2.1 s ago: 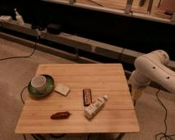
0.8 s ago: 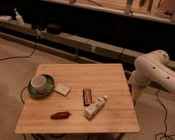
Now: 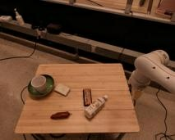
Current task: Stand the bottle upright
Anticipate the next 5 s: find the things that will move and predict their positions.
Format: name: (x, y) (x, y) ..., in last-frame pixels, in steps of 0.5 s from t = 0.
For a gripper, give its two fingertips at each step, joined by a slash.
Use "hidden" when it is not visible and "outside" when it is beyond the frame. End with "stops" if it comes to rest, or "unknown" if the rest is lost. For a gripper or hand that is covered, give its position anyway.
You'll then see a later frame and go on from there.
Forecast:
robot's right gripper: (135, 99)/(130, 83) (128, 99)/(122, 83) (121, 97)/(112, 82) (121, 96)/(111, 82) (117, 98)/(106, 84) (113, 100)/(102, 88) (113, 100)/(102, 90) (113, 102)/(102, 92) (110, 102)/(100, 92) (110, 102)/(99, 93) (108, 103)/(97, 94)

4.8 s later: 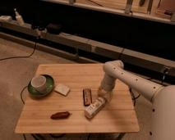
white-labelled plastic bottle: (95, 108) (95, 108) (95, 108) (93, 107) (95, 103) (98, 103) (99, 103) (101, 103) (101, 104) (101, 106) (105, 106)
robot's right gripper: (109, 103)/(98, 93) (108, 103)/(97, 94) (104, 101)/(98, 96) (104, 98)/(99, 95) (107, 94)/(102, 90) (110, 92)/(104, 88) (111, 92)/(105, 89) (112, 93)/(107, 89) (112, 94)/(106, 90) (112, 98)/(106, 94) (115, 96)/(110, 92)

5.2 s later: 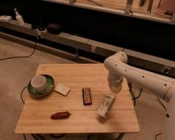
white-labelled plastic bottle: (107, 105) (109, 98) (105, 98) (108, 96) (107, 95) (102, 98) (101, 100) (103, 98) (105, 94) (106, 93) (105, 92)
robot's right gripper: (118, 93)/(112, 90) (120, 89)/(114, 85) (117, 89)/(111, 85) (118, 87)/(113, 83) (116, 81)/(109, 79) (108, 83)/(102, 79) (109, 85)/(106, 83) (109, 83)/(108, 82) (112, 78)/(111, 77) (112, 78)/(111, 77) (111, 77)/(110, 76)

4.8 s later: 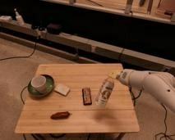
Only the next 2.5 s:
white-labelled plastic bottle: (105, 92) (104, 93) (103, 95) (104, 96) (106, 98) (107, 100)
robot's right gripper: (112, 76)/(111, 76) (111, 79)/(110, 78) (110, 80)/(110, 79) (110, 82)/(109, 82) (108, 86)/(107, 86) (112, 87)/(111, 87)

